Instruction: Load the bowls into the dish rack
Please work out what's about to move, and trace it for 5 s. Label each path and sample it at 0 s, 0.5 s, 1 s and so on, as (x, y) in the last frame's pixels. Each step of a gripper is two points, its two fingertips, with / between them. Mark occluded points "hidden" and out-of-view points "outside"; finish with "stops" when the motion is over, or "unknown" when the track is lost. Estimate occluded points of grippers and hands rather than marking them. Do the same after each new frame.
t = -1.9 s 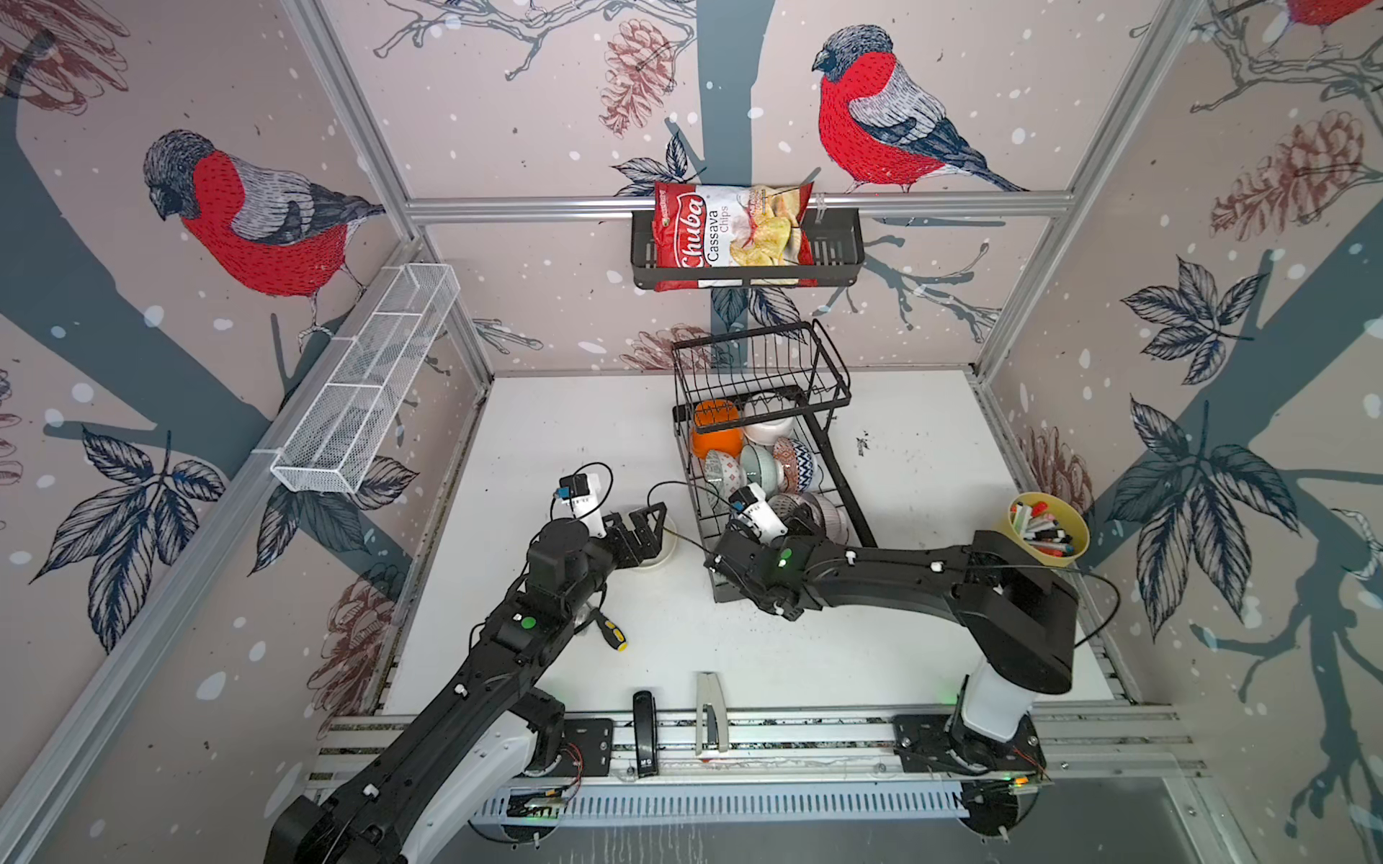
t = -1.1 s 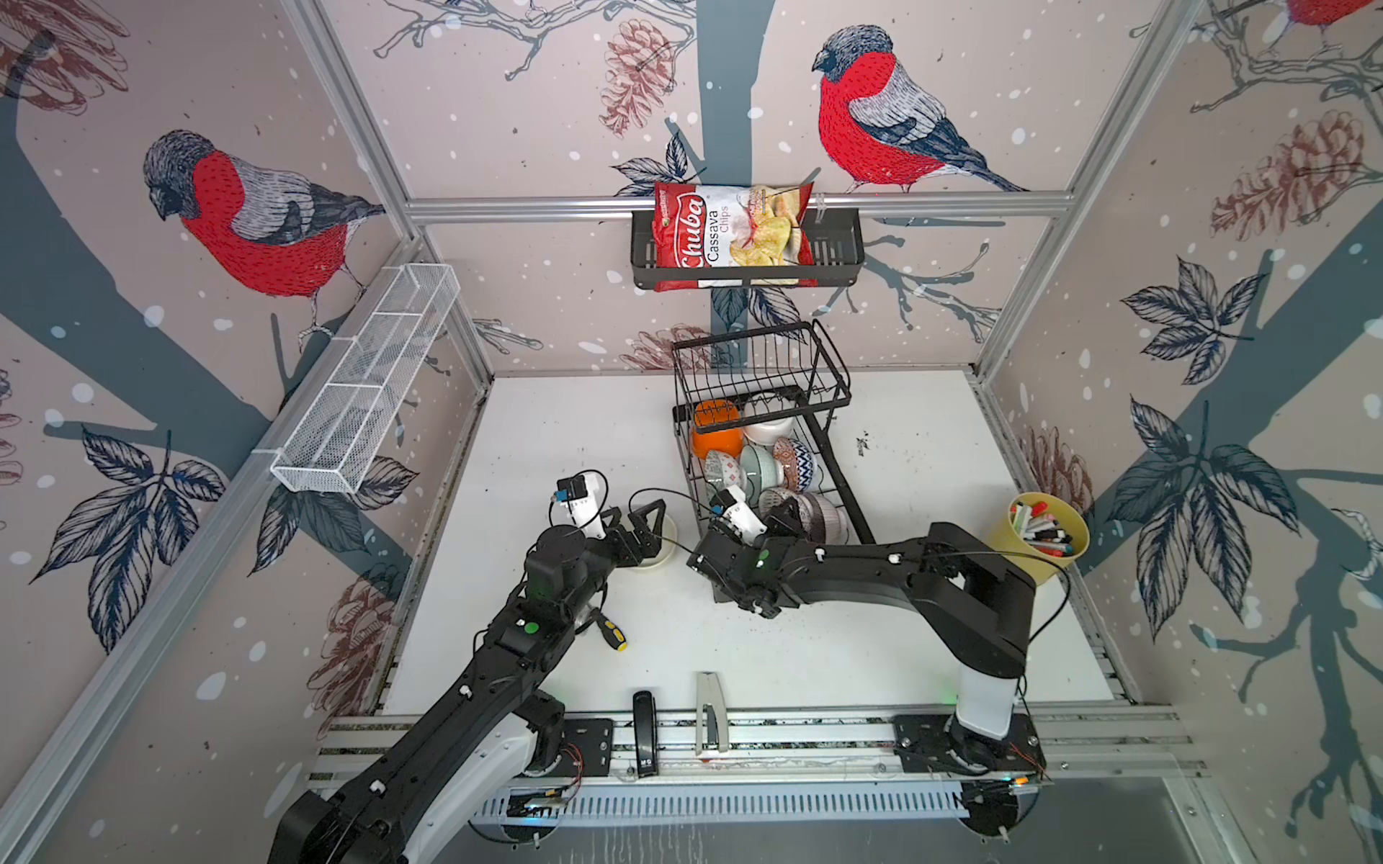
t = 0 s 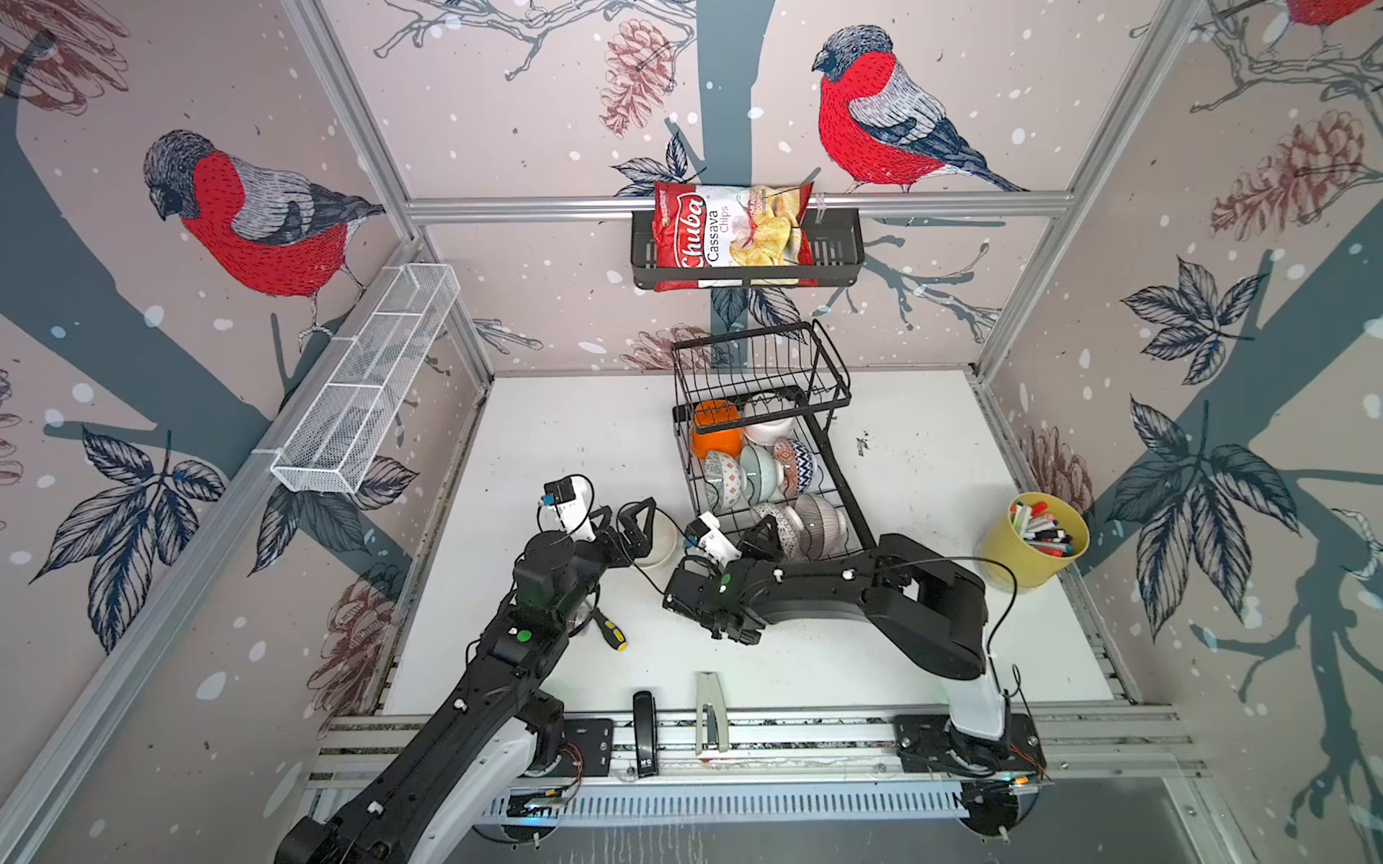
cream bowl: (646, 538) (646, 538) (646, 538) (646, 538) (646, 538) (646, 538) (649, 536) (650, 528) (667, 516) (684, 516) (694, 516)
robot's left gripper: (611, 508)/(653, 502) (610, 510)/(652, 502) (603, 514)/(646, 501) (599, 527)/(643, 509) (599, 534)/(643, 515) (609, 540)/(641, 527) (616, 541)/(629, 535) (618, 540)/(622, 539) (635, 521)/(639, 520) (657, 516)/(661, 515) (663, 519)/(668, 518)
robot's right gripper: (768, 523)/(770, 520) (762, 532)/(772, 517) (759, 538)/(781, 510) (751, 525)/(785, 492) (755, 492)/(805, 466) (763, 484)/(817, 464) (757, 485)/(810, 465) (740, 489)/(791, 467) (706, 500)/(748, 477) (705, 504)/(730, 492) (721, 500)/(727, 498)

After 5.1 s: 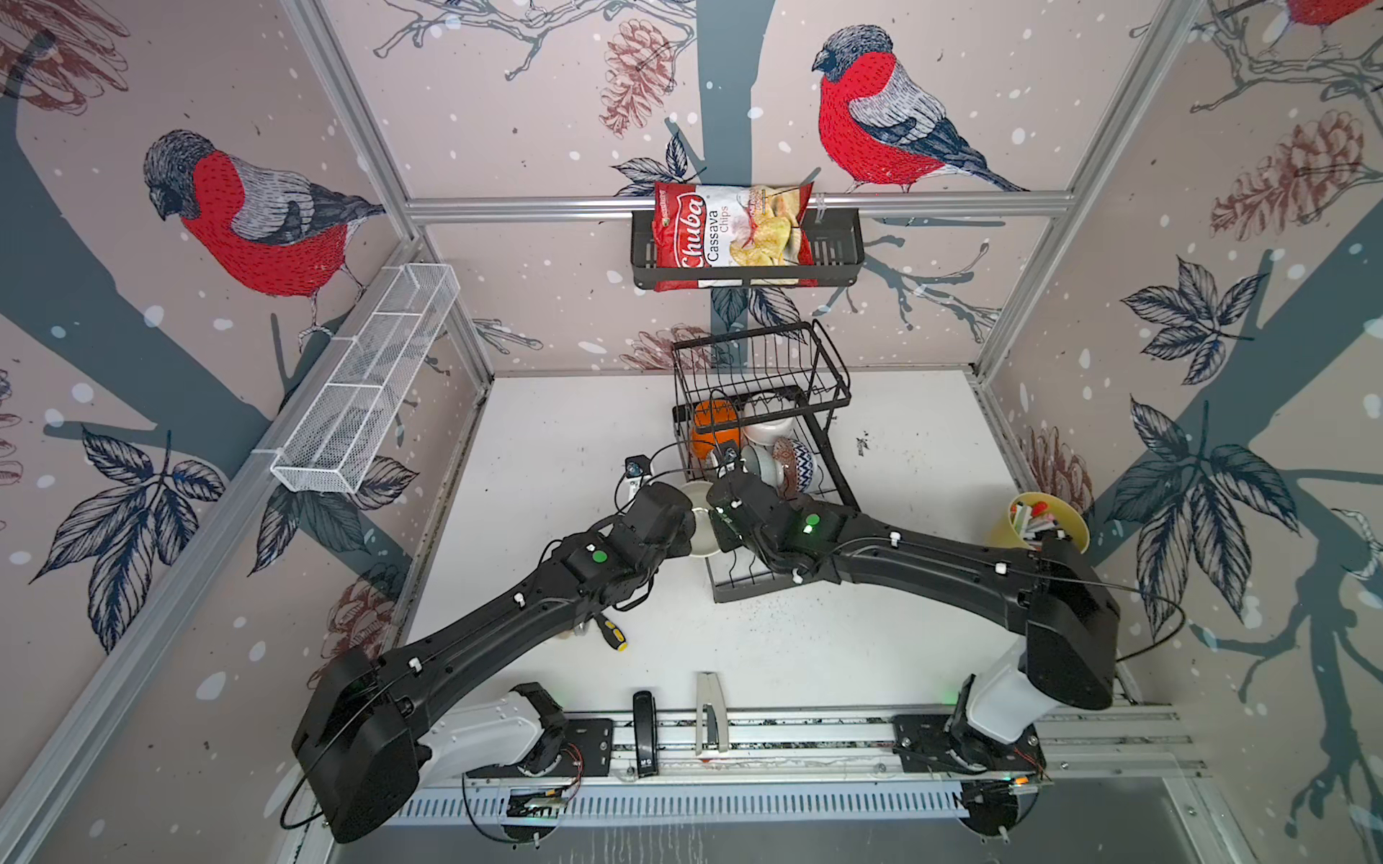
cream bowl: (696, 516) (716, 507) (764, 485) (800, 471) (806, 469) (806, 469) (806, 469) (799, 471) (799, 471) (787, 486) (782, 501)
robot's left gripper: (666, 517)/(670, 517) (641, 522)/(691, 511) (624, 537)/(679, 527) (633, 566)/(687, 560) (650, 584)/(702, 580) (659, 585)/(712, 584) (678, 574)/(729, 578) (697, 567)/(748, 575) (700, 557)/(751, 564) (663, 547)/(717, 545) (635, 536)/(685, 526)
robot's right gripper: (727, 500)/(728, 499) (745, 493)/(750, 492) (799, 476)/(804, 475) (839, 464)/(843, 463) (841, 460)/(846, 459) (840, 460)/(845, 460) (840, 462)/(844, 461) (835, 463)/(840, 462) (834, 462)/(839, 461) (824, 475)/(828, 474) (809, 492)/(813, 490)

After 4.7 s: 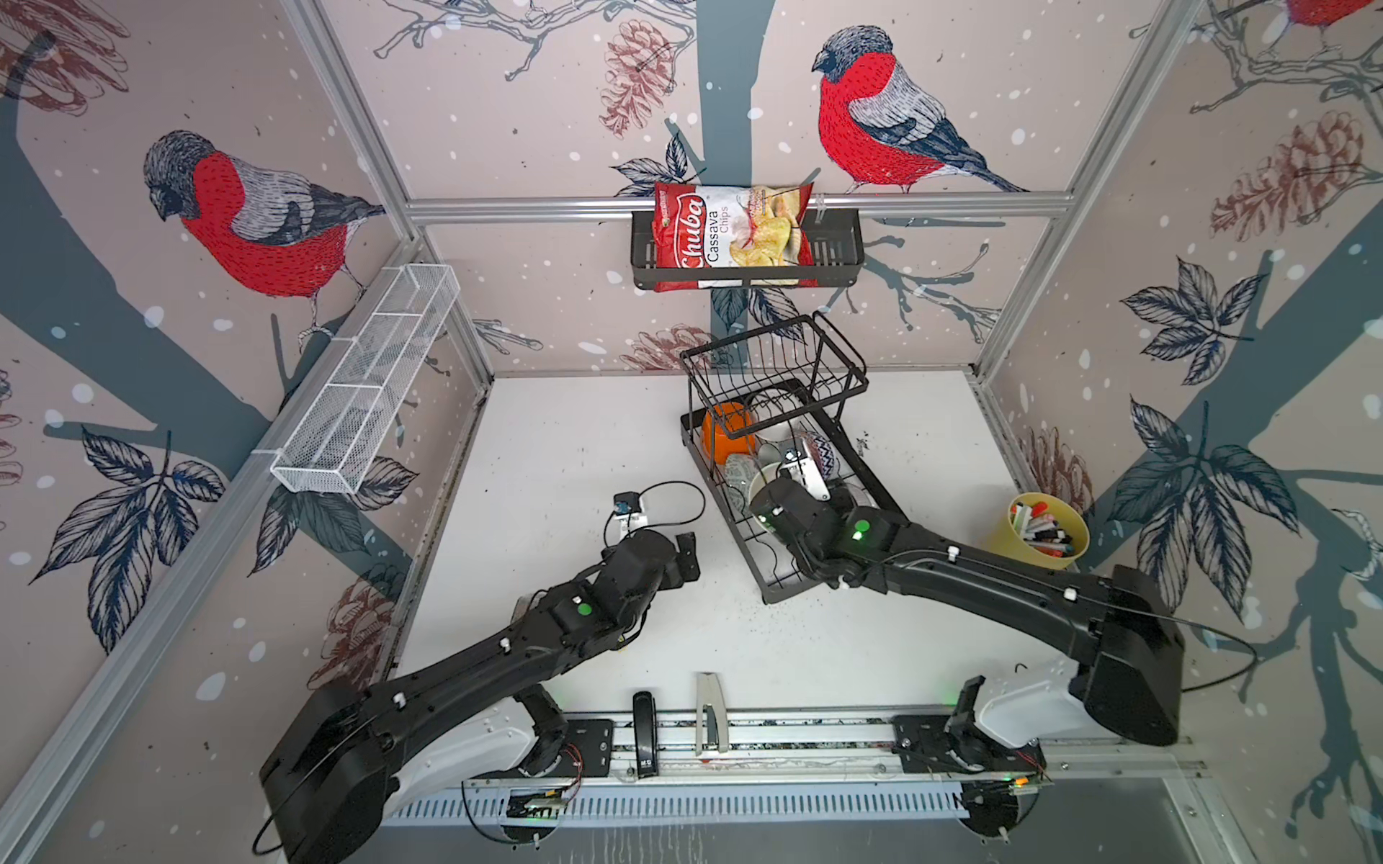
cream bowl: (780, 495) (784, 505) (787, 515) (791, 525) (791, 525) (791, 525) (789, 527) (786, 530) (782, 534) (772, 547) (765, 549)
robot's left gripper: (642, 545)/(694, 537) (629, 533)/(679, 522) (616, 527)/(666, 514) (616, 522)/(666, 512) (615, 518)/(667, 510) (615, 518)/(667, 509) (612, 519)/(663, 510) (605, 521)/(655, 511) (603, 522)/(654, 512) (594, 527)/(643, 516) (589, 531)/(639, 519)
robot's right gripper: (813, 484)/(818, 482) (809, 498)/(813, 497) (802, 515)/(806, 513) (809, 516)/(812, 514) (809, 513)/(812, 511) (809, 517)/(811, 515) (804, 519)/(806, 518) (796, 524)/(805, 519) (795, 530)/(807, 524) (766, 534)/(784, 521) (750, 534)/(784, 508)

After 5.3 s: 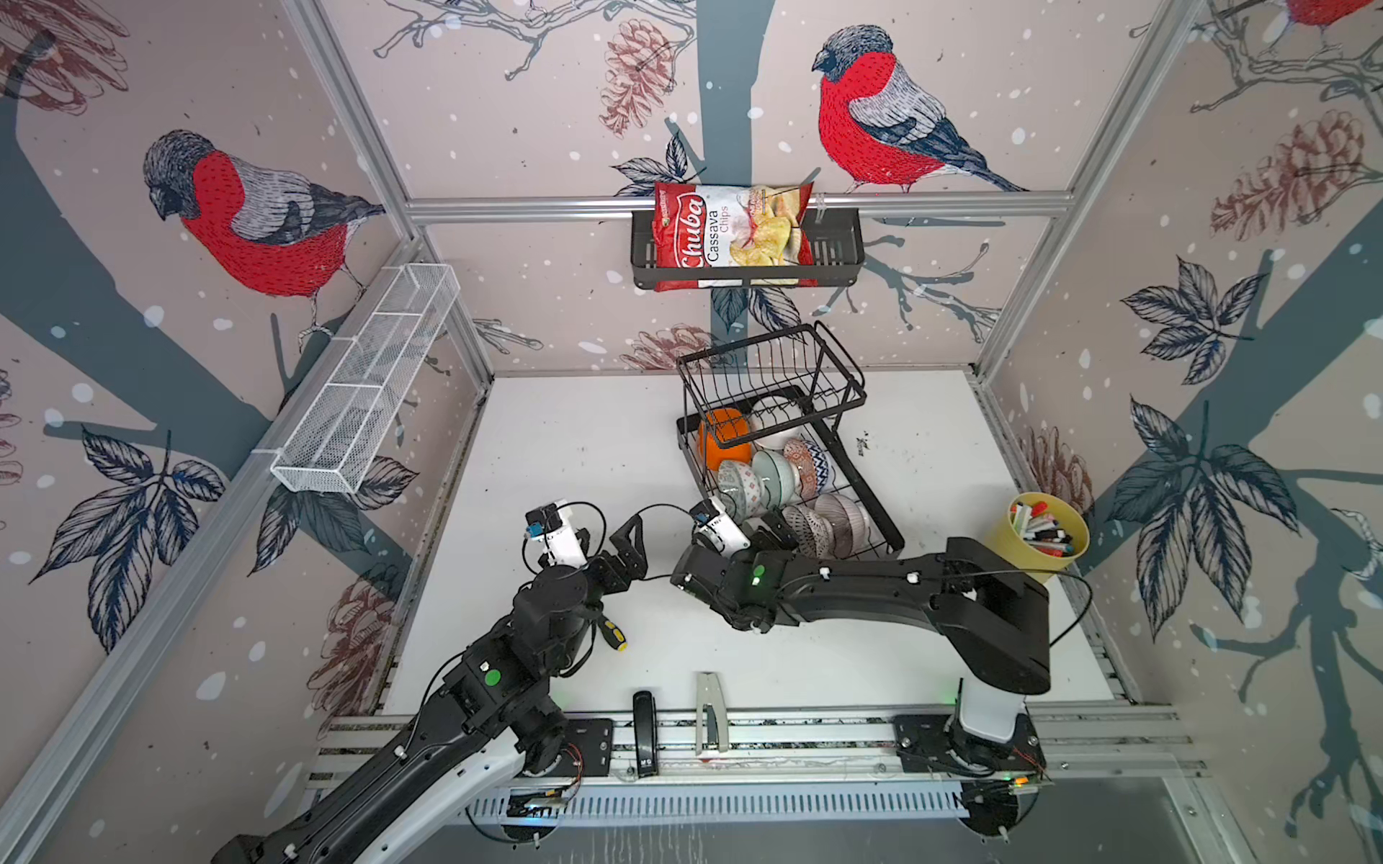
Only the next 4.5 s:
robot's left gripper: (588, 530)/(639, 518) (581, 528)/(633, 513) (554, 519)/(608, 496) (496, 540)/(545, 504) (497, 527)/(548, 498) (503, 521)/(554, 497) (511, 508)/(562, 488) (516, 505)/(568, 491) stops
robot's right gripper: (735, 539)/(775, 509) (725, 516)/(774, 487) (791, 488)/(849, 473) (887, 467)/(948, 476) (910, 476)/(965, 486) (898, 473)/(952, 479) (919, 483)/(976, 494) stops

